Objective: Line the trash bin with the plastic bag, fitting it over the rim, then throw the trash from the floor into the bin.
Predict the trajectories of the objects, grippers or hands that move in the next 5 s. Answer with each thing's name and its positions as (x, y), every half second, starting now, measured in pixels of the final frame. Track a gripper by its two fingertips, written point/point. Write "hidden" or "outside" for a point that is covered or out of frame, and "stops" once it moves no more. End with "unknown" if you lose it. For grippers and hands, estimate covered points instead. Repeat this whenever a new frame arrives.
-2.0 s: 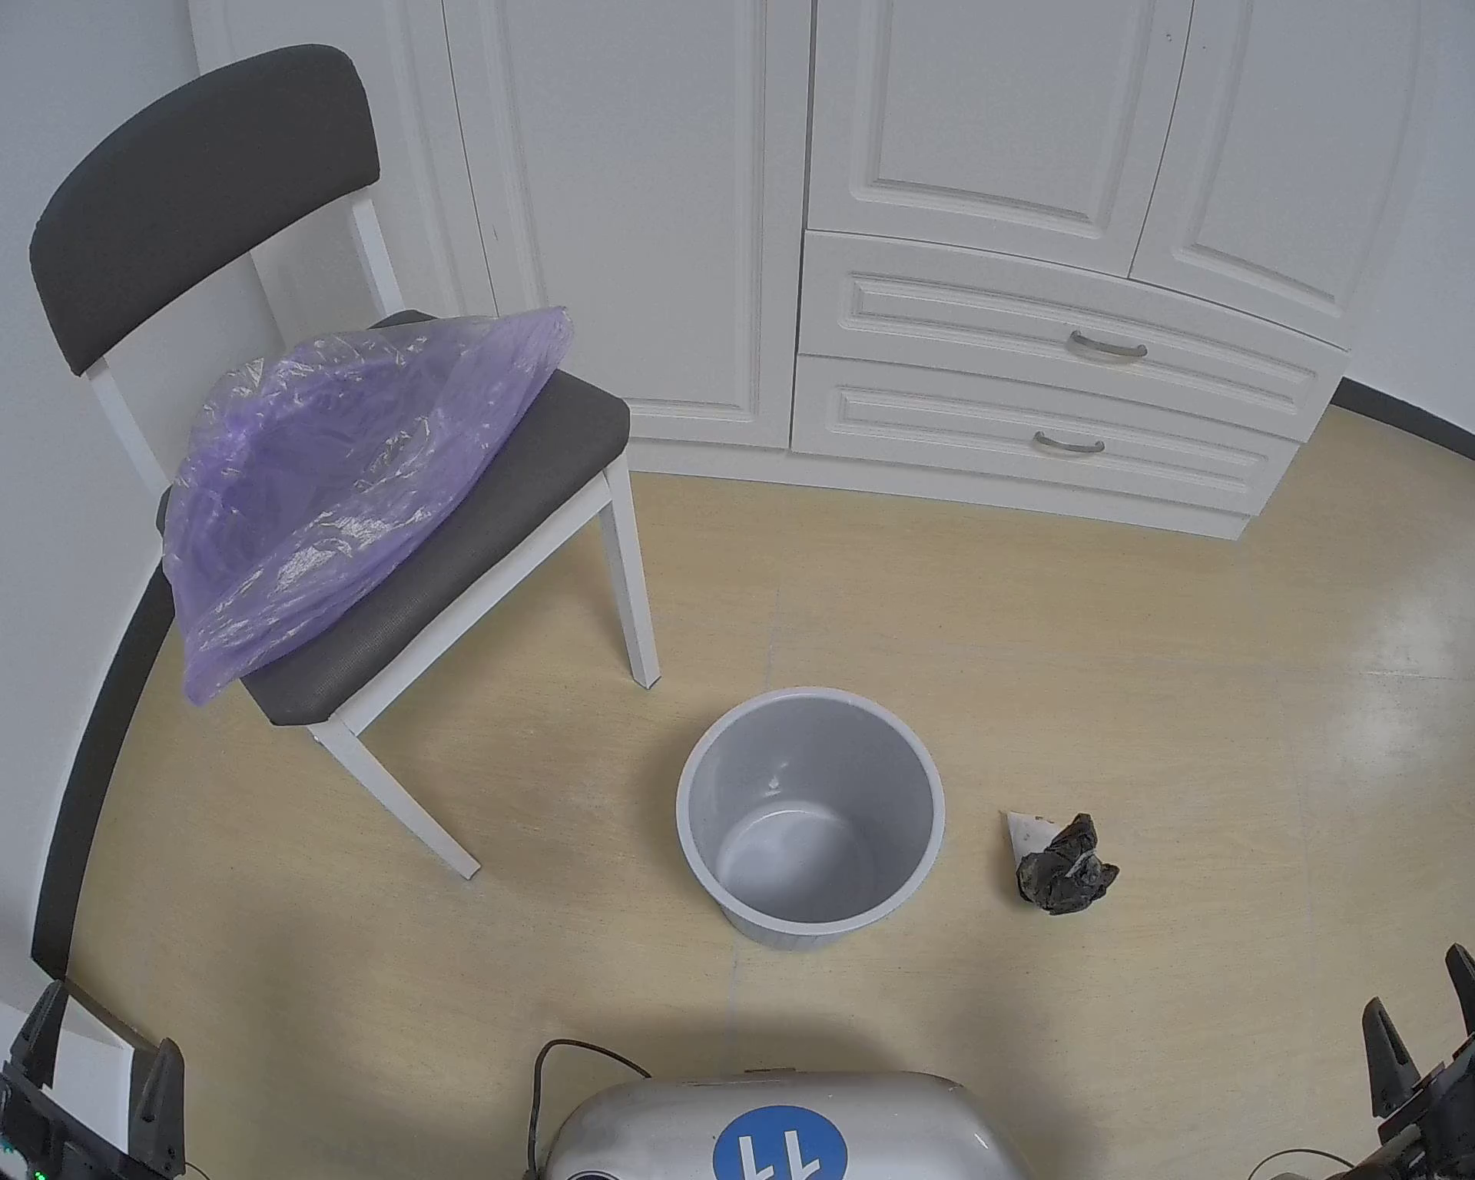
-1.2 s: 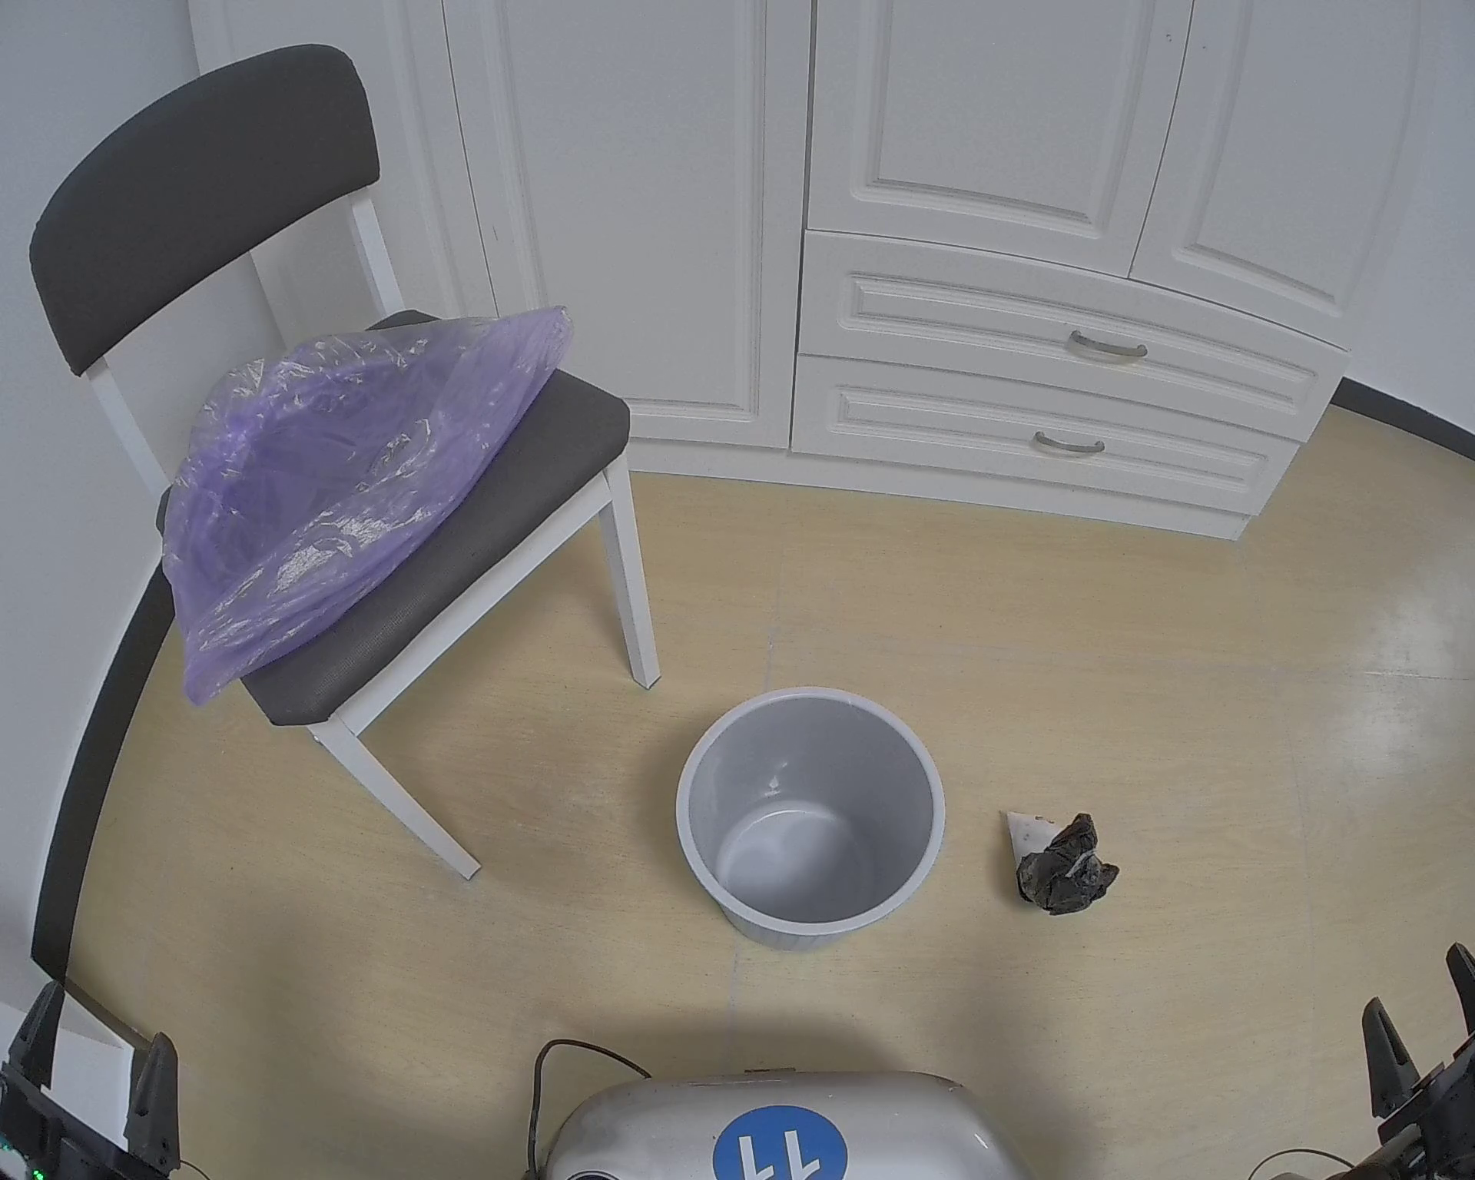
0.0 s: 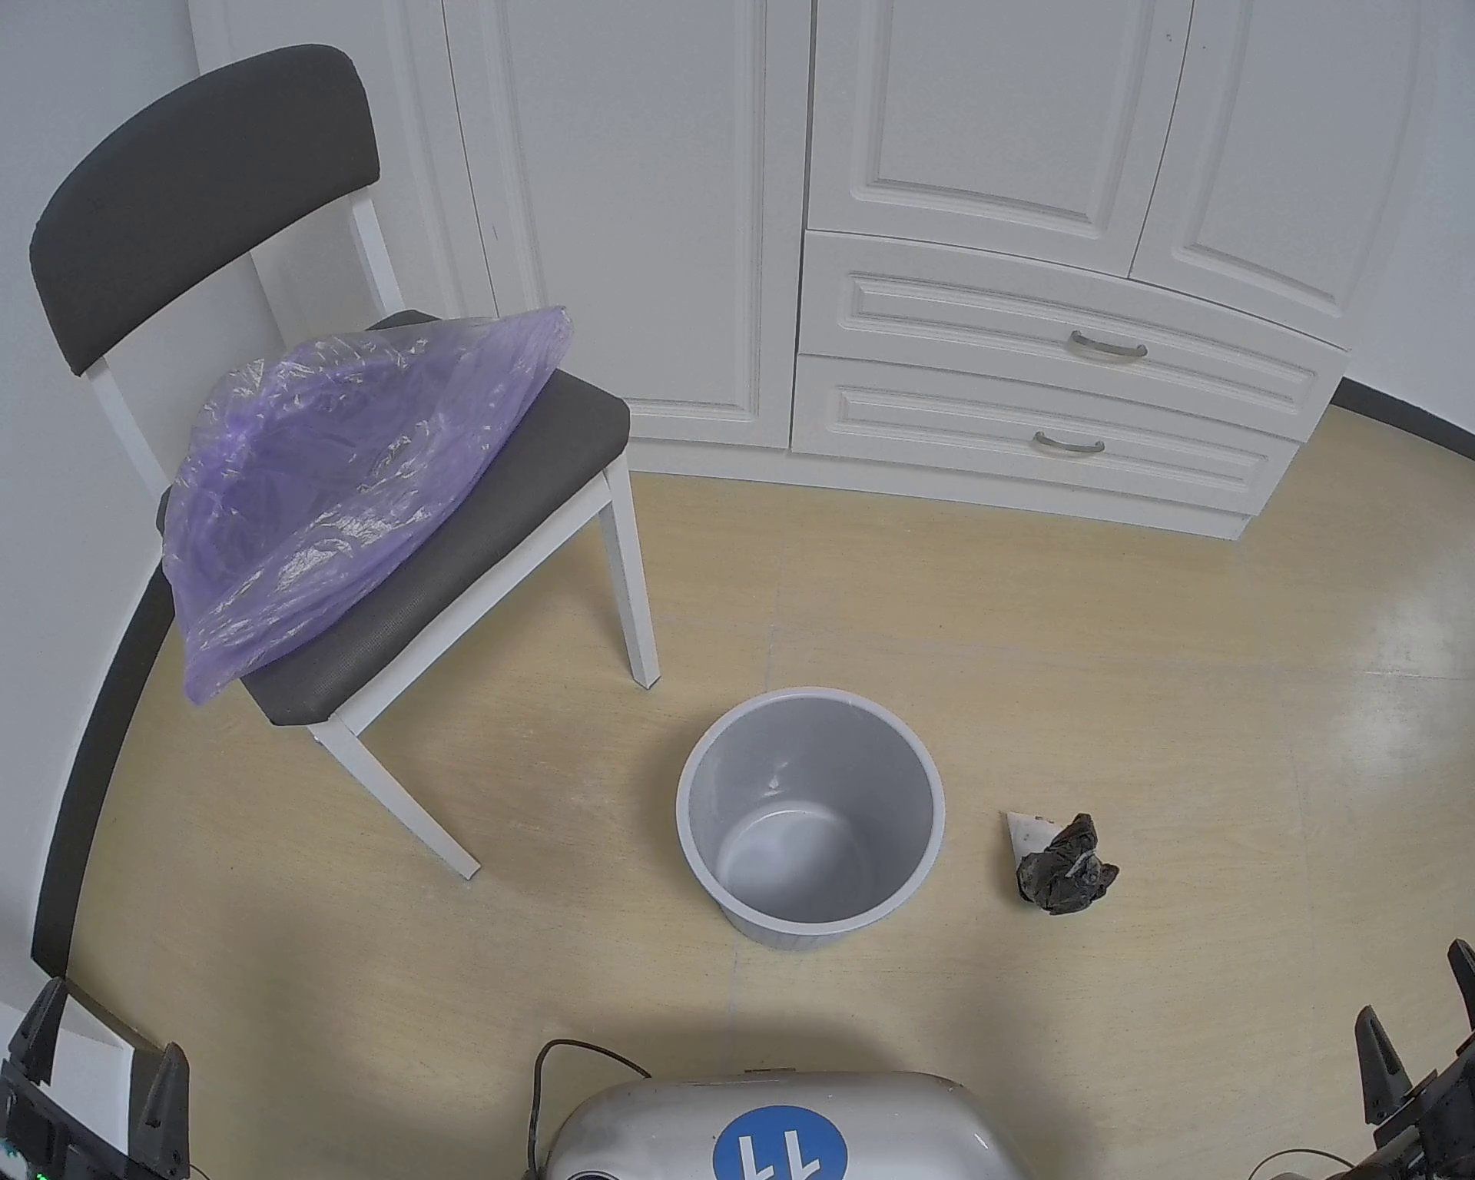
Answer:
robot's left gripper: (63, 985)/(174, 1045) (63, 986)/(168, 1040) (49, 980)/(148, 1023) (6, 930)/(110, 994) (9, 940)/(106, 1001) outside/(85, 884) (1, 745)/(111, 783) (46, 699)/(158, 745) (73, 664)/(185, 710) (88, 660)/(195, 701) (75, 626)/(177, 653)
robot's right gripper: (1366, 1012)/(1451, 948) (1369, 1009)/(1452, 949) (1375, 1002)/(1455, 948) (1374, 1004)/(1453, 947) (1454, 897)/outside (1450, 636)/outside (1368, 565)/(1453, 567) (1314, 601)/(1403, 588) (1279, 647)/(1369, 629) (1263, 668)/(1353, 648) (1267, 665)/(1357, 646)

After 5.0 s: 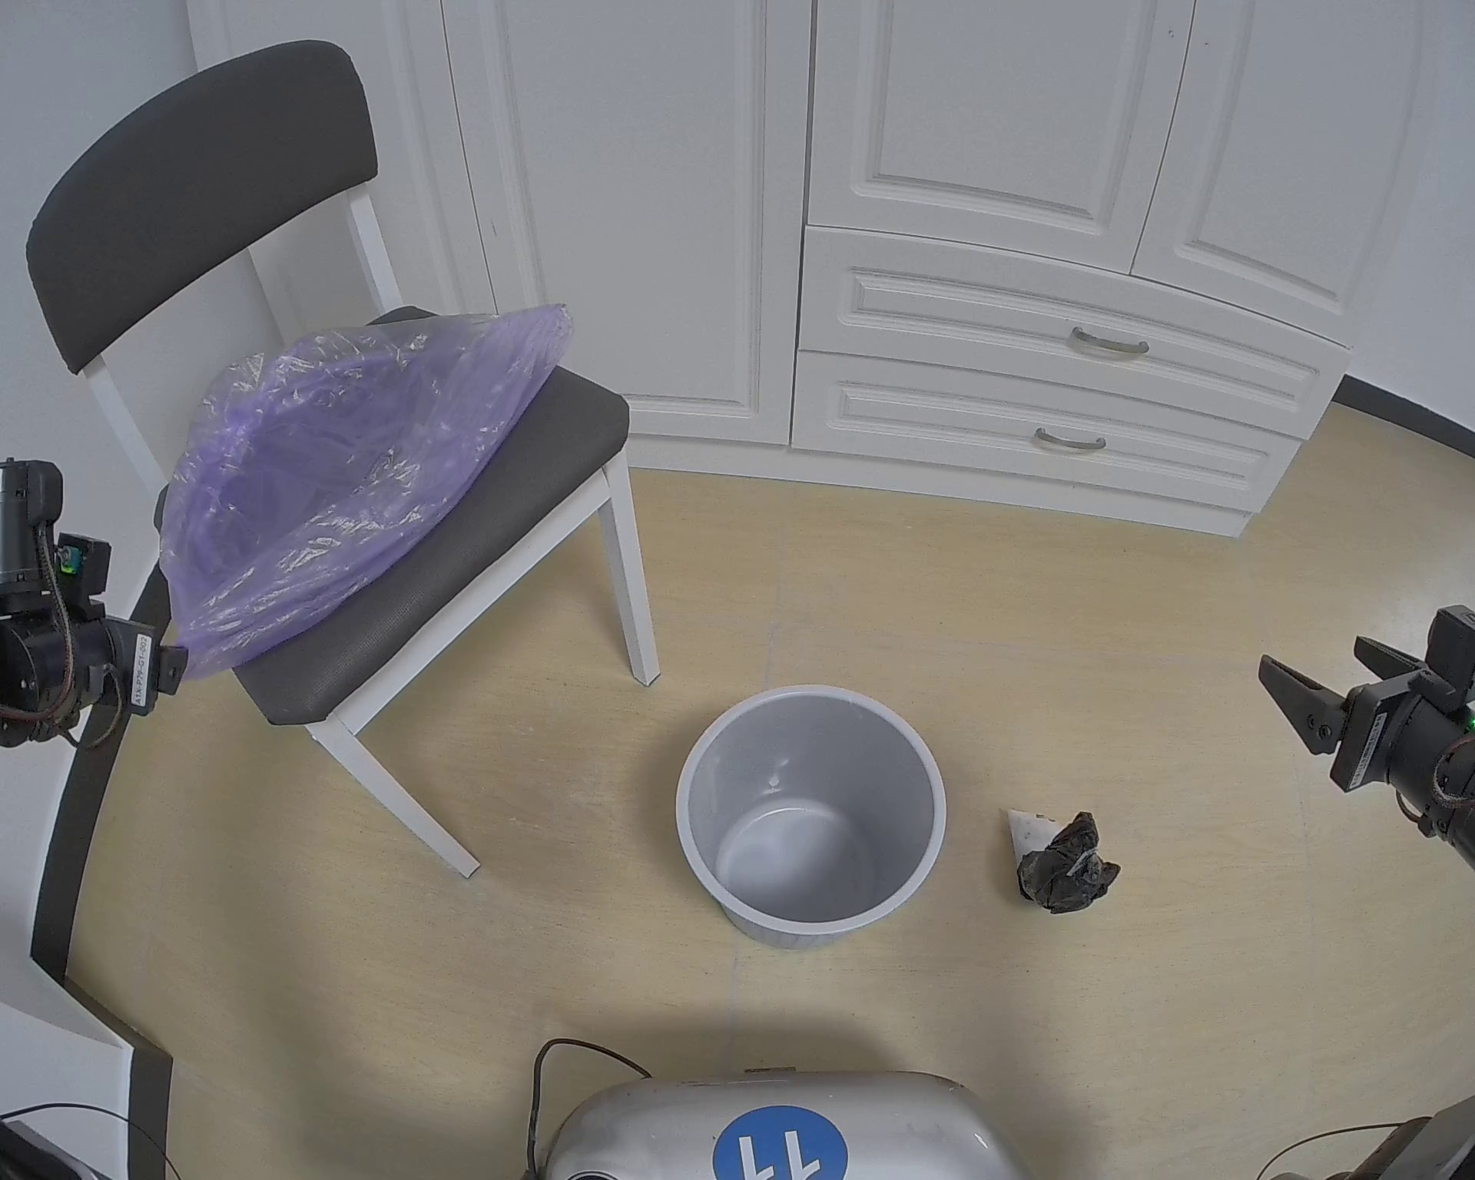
robot's left gripper: (75, 626)/(177, 653) (99, 611)/(204, 614) (160, 619)/(268, 627) (153, 619)/(259, 626) (152, 588)/(258, 601) (149, 595)/(246, 649) (145, 557)/(242, 609) (148, 550)/(245, 602) (152, 548)/(249, 600) (160, 537)/(258, 589) (183, 564)/(242, 595)

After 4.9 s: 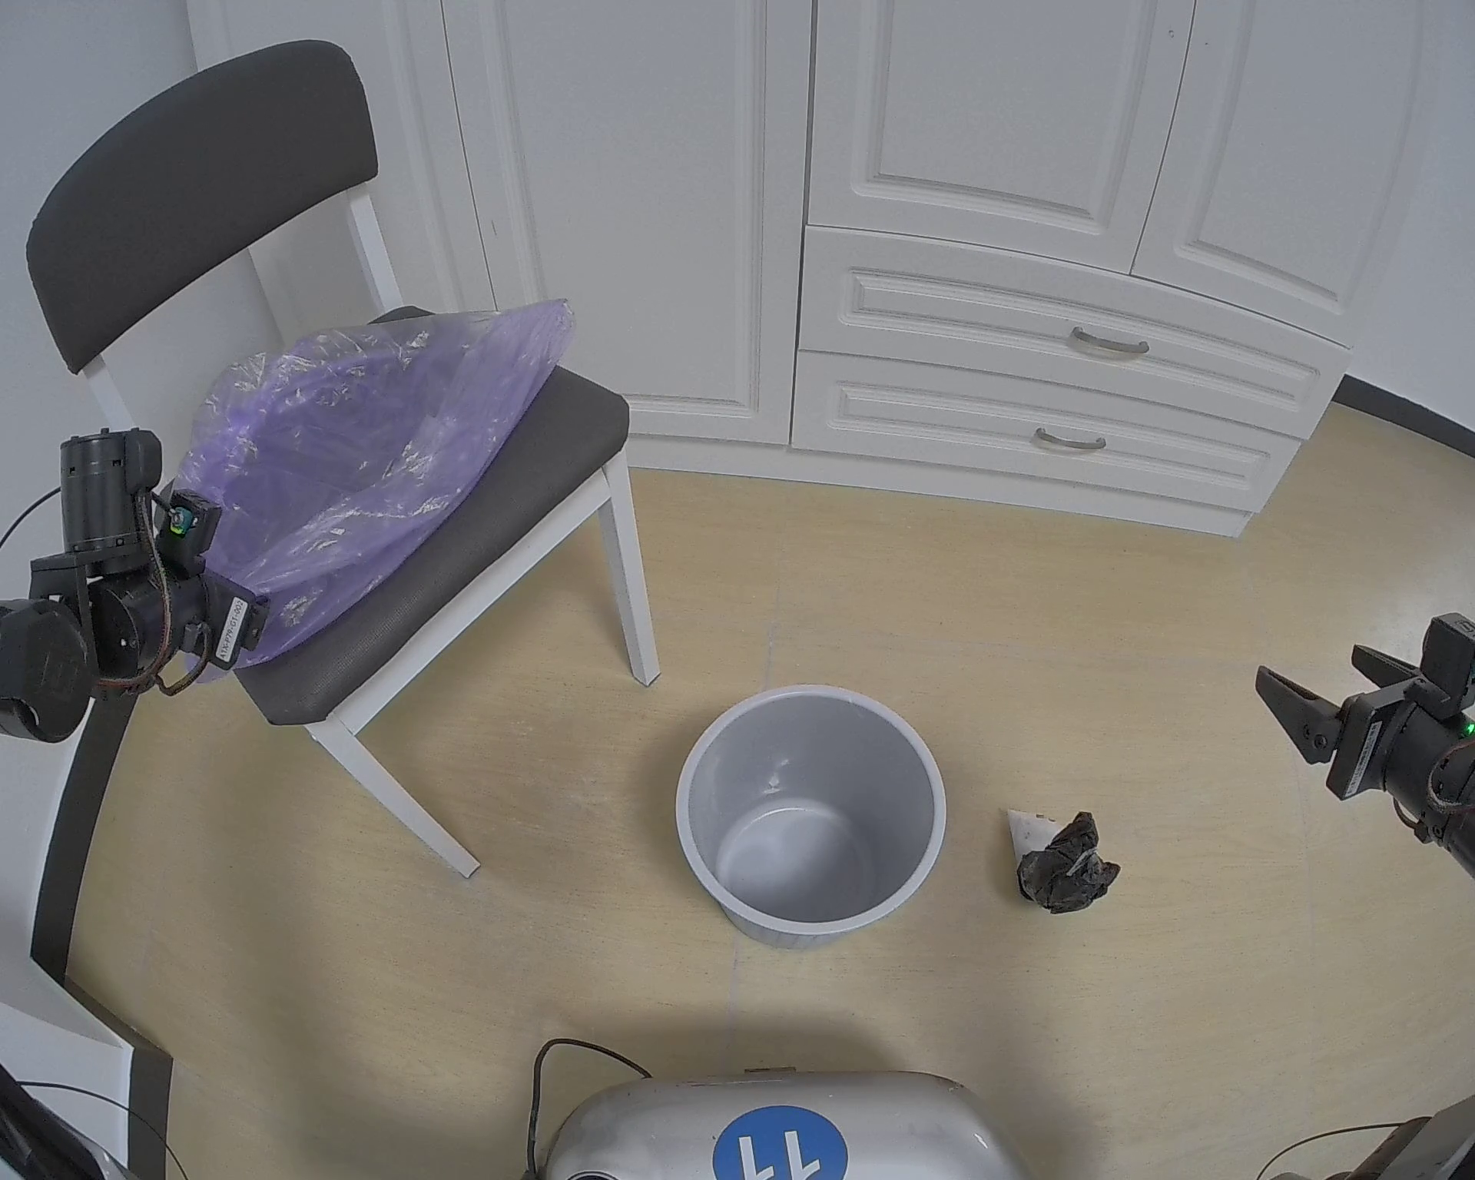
purple plastic bag: (353, 477) (353, 474) (360, 470) (377, 462) (396, 469) (417, 478) (426, 484) (458, 524) (499, 578) (511, 590) (532, 588)
robot's left gripper: (169, 555)/(258, 603) (210, 556)/(215, 558) (232, 535)/(238, 537) (278, 514)/(285, 516) (286, 538)/(293, 538) (306, 548)/(314, 549) (337, 561)/(345, 562) (386, 592)/(395, 594) (405, 594)/(415, 595) (405, 535)/(415, 535) (421, 467)/(432, 465)
robot's right gripper: (1264, 676)/(1354, 655) (1264, 681)/(1354, 658) (1263, 684)/(1354, 657) (1272, 700)/(1365, 657) (1245, 669)/(1337, 614) (1211, 581)/(1319, 517) (1123, 596)/(1233, 562) (997, 612)/(1121, 576) (917, 692)/(1051, 634) (808, 841)/(944, 768) (721, 903)/(856, 828)

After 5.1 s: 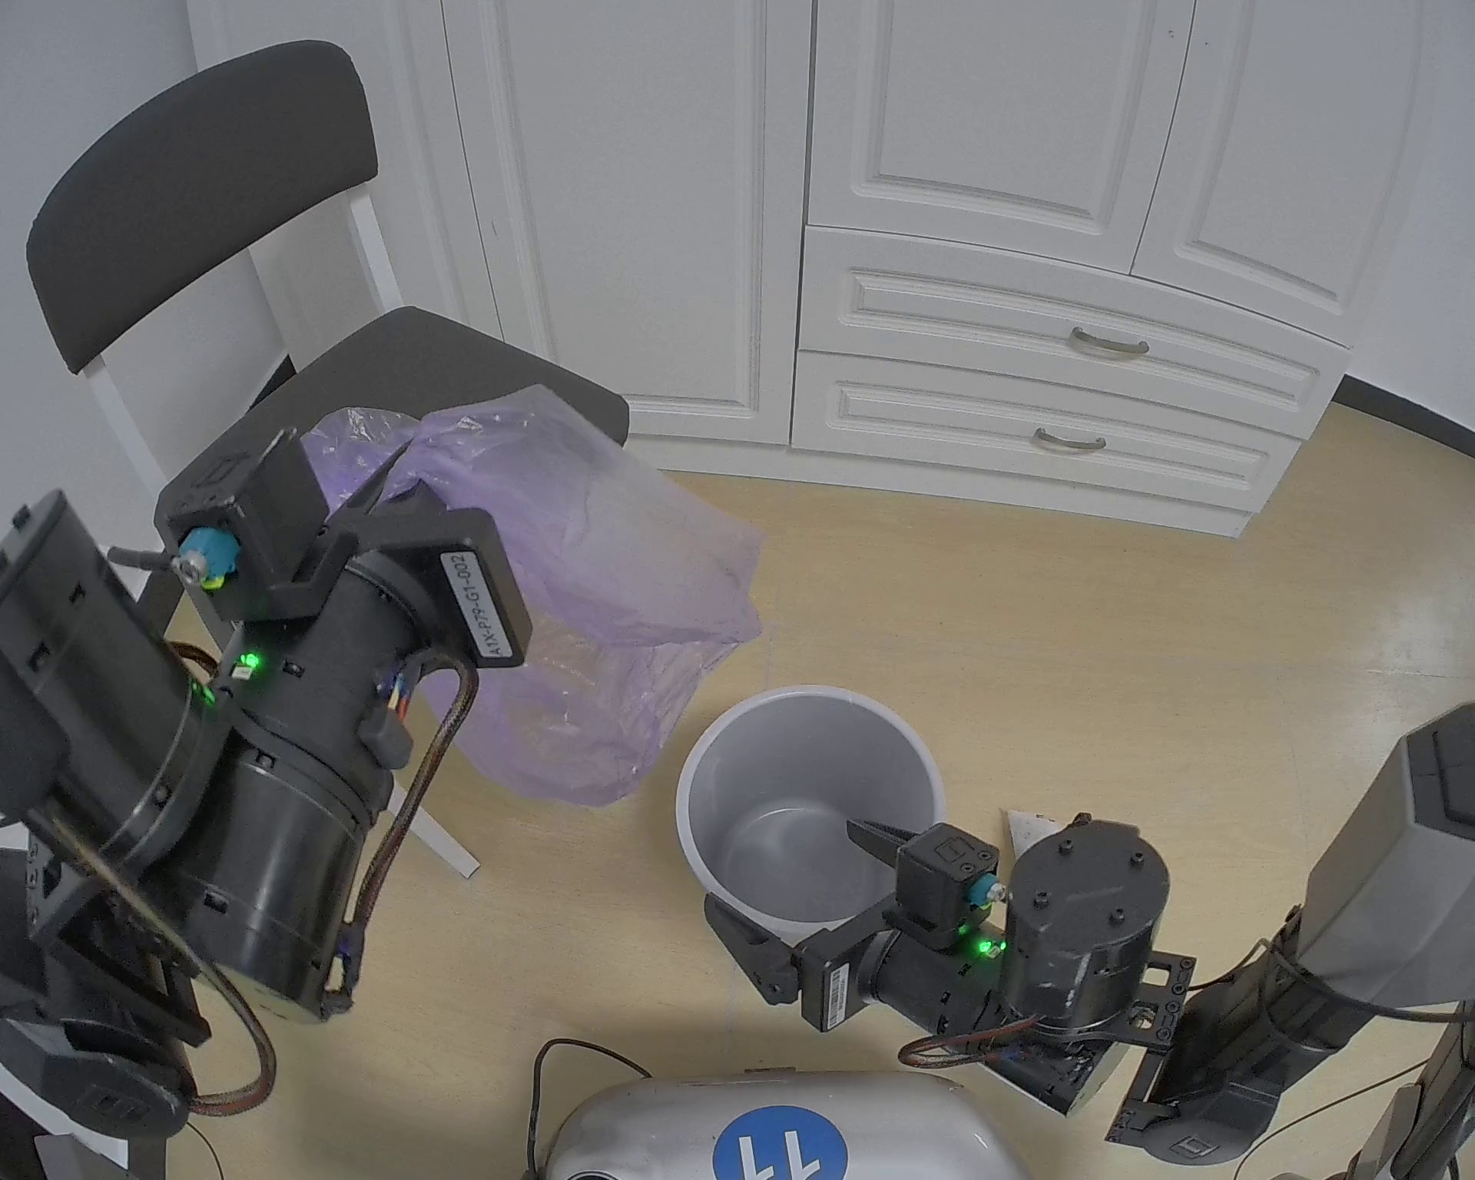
purple plastic bag: (537, 588) (547, 586) (537, 585) (510, 563) (463, 512) (452, 515) (435, 505) (414, 492) (411, 491) (421, 494) (431, 498)
robot's left gripper: (425, 452)/(437, 450) (416, 396)/(428, 393) (414, 324)/(426, 319) (325, 239)/(337, 232) (269, 211)/(280, 203) (267, 207)/(277, 199) (250, 186)/(260, 178) (217, 169)/(227, 160) (214, 168)/(223, 159) (220, 172)/(230, 162) (232, 182)/(241, 173)
robot's right gripper: (714, 902)/(850, 829) (704, 817)/(845, 777) (660, 819)/(795, 798) (654, 812)/(787, 797) (649, 777)/(768, 806) (637, 686)/(737, 762) (622, 718)/(724, 790) (625, 722)/(727, 793) (625, 726)/(727, 796) (617, 735)/(717, 803) (661, 761)/(666, 765)

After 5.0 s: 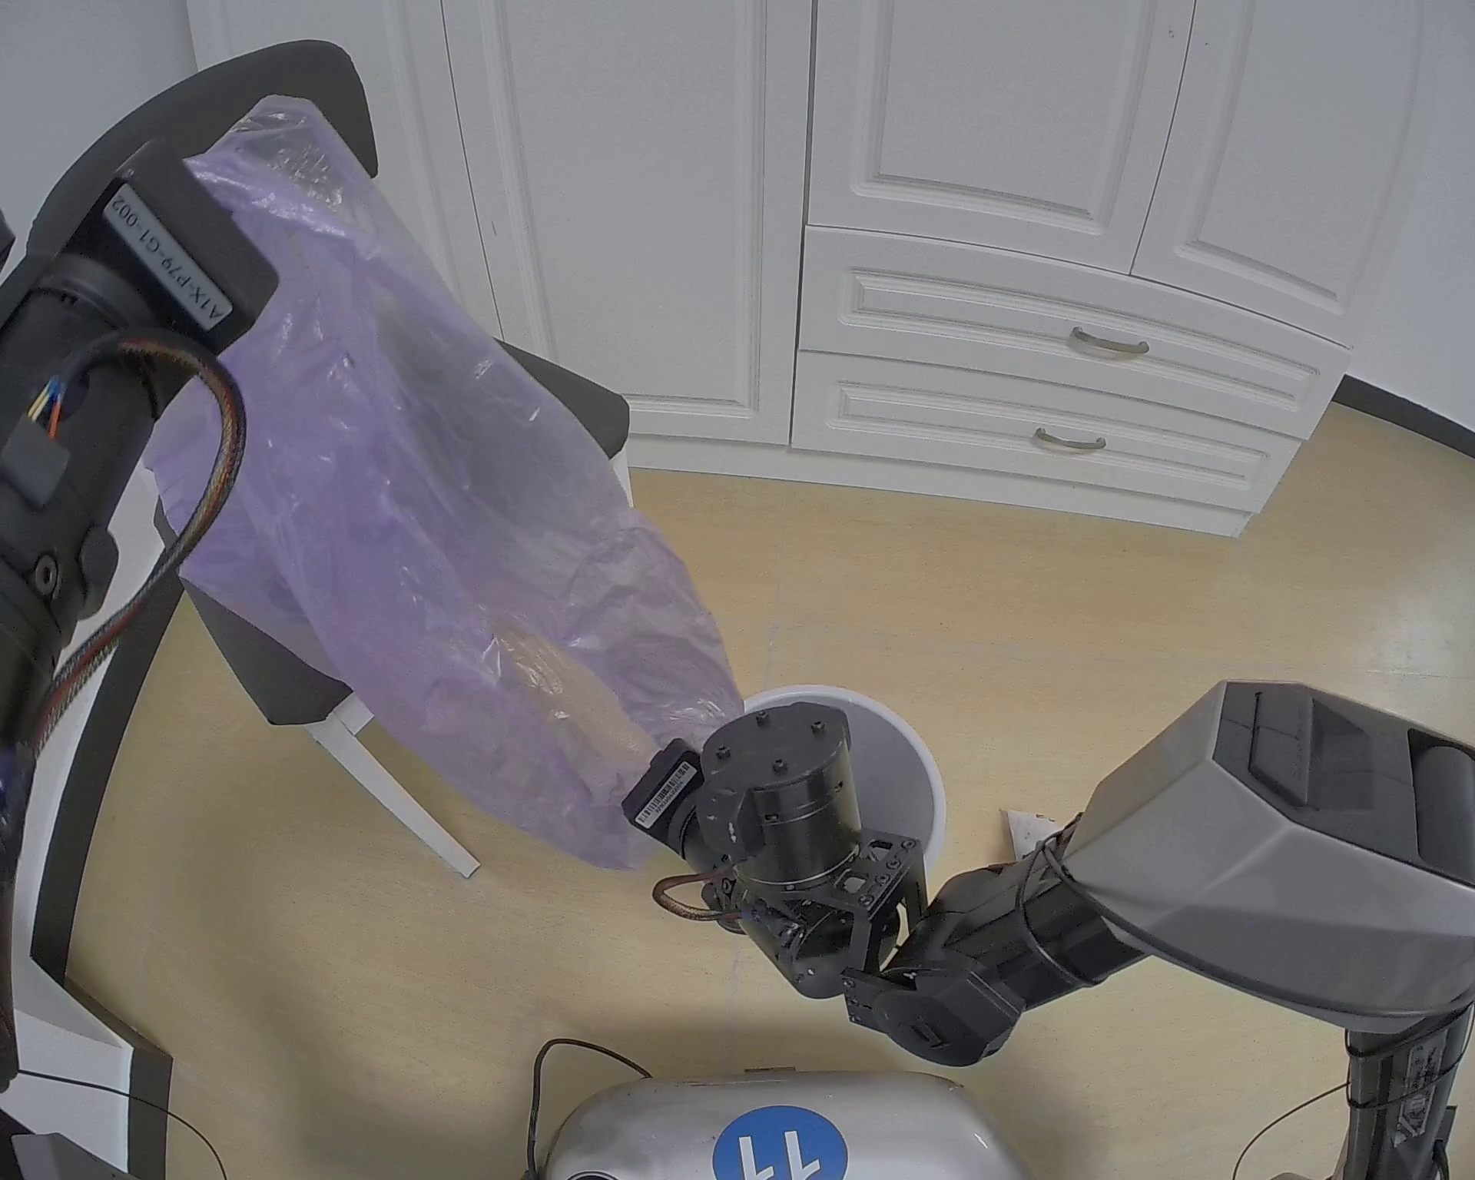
purple plastic bag: (431, 498) (495, 557) (583, 620) (769, 703) (796, 665) (784, 658) (741, 693) (675, 718) (605, 725) (535, 733) (496, 732)
robot's left gripper: (232, 182)/(241, 173) (246, 206)/(256, 198) (323, 341)/(334, 337) (436, 558)/(446, 559) (394, 594)/(403, 595) (370, 581)/(379, 581) (398, 567)/(408, 567) (376, 499)/(387, 498) (350, 472)/(360, 471) (359, 467)/(369, 466) (381, 452)/(392, 451)
robot's right gripper: (661, 761)/(666, 765) (690, 732)/(696, 735) (843, 686)/(851, 686) (1069, 636)/(1076, 633) (1205, 625)/(1212, 621) (1228, 653)/(1235, 650) (1163, 717)/(1169, 713) (967, 866)/(973, 862) (837, 931)/(843, 928) (724, 1035)/(823, 969) (656, 1091)/(755, 1025)

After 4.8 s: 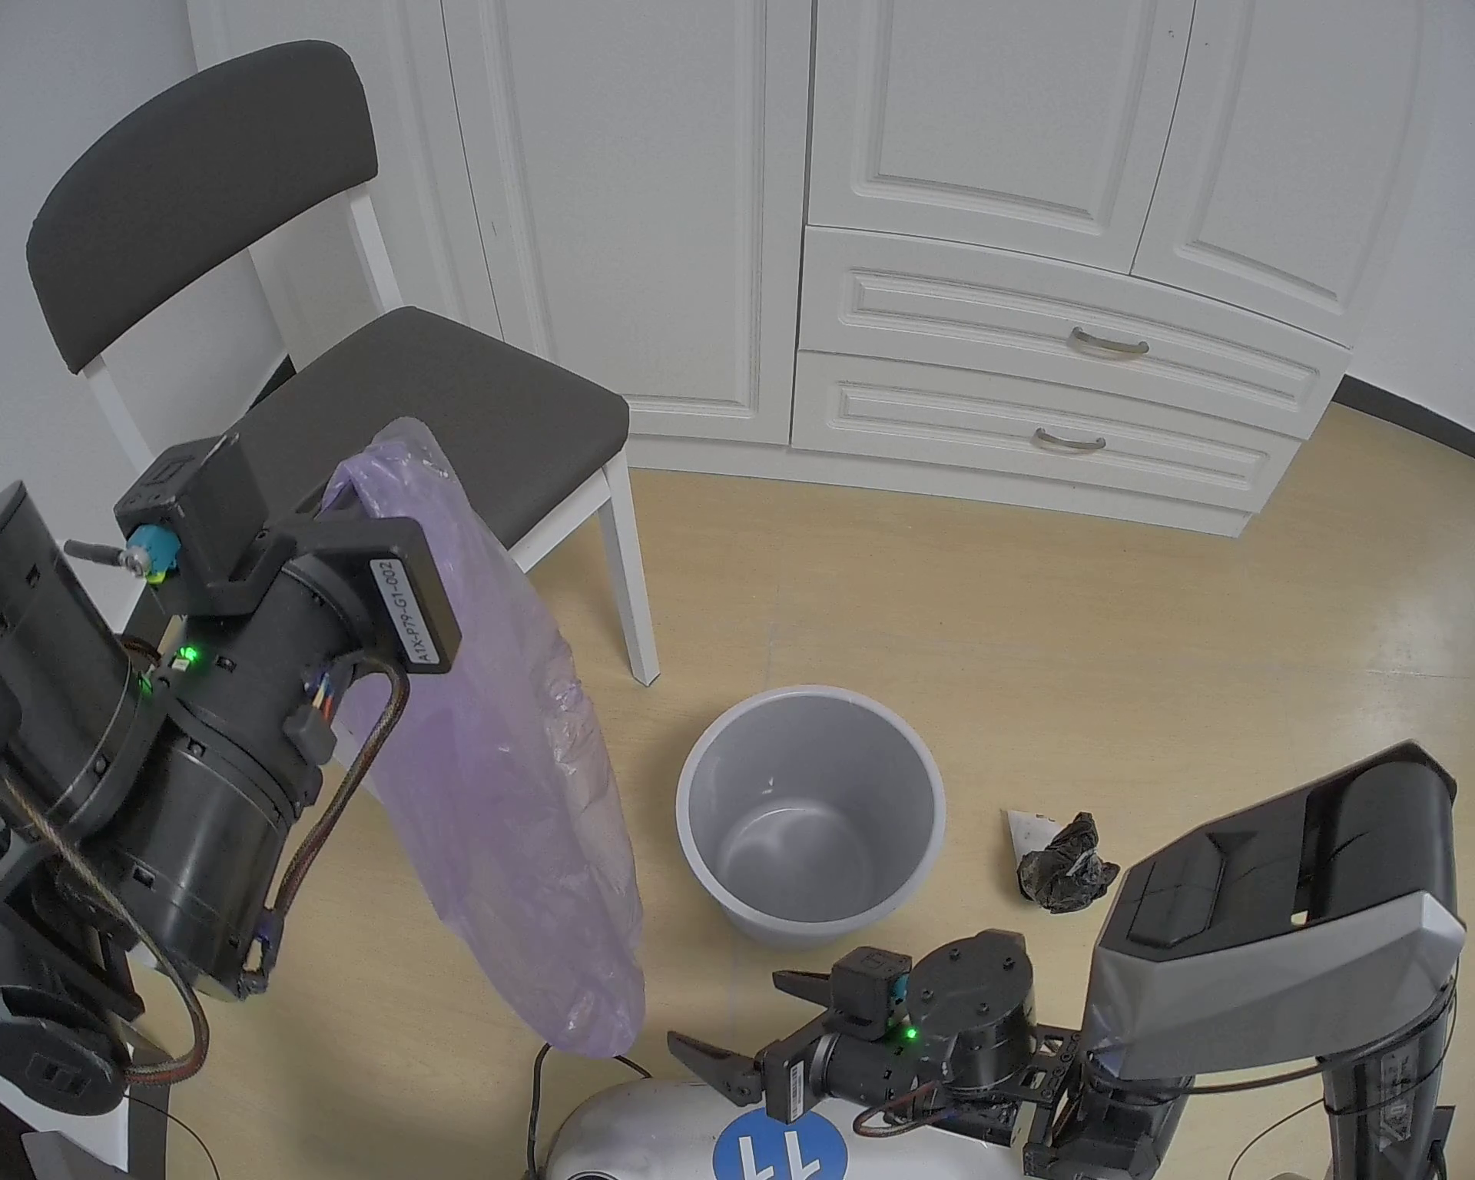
purple plastic bag: (493, 737) (500, 723) (507, 709) (517, 688) (530, 664) (529, 639) (528, 614) (522, 591) (527, 596) (535, 606) (695, 655)
robot's left gripper: (377, 461)/(388, 460) (387, 441)/(398, 439) (383, 435)/(394, 433) (370, 430)/(381, 428) (359, 408)/(370, 405) (306, 389)/(317, 386) (276, 380)/(286, 376) (260, 374)/(270, 370) (252, 373)/(262, 369) (282, 407)/(292, 404) (374, 498)/(384, 497)
robot's right gripper: (675, 1040)/(776, 981) (628, 1153)/(723, 1077) (582, 1039)/(702, 994) (656, 879)/(779, 868) (675, 861)/(793, 855) (713, 833)/(824, 833) (740, 801)/(833, 821) (782, 770)/(866, 799) (796, 768)/(877, 798) (848, 747)/(853, 748) (972, 688)/(978, 688)

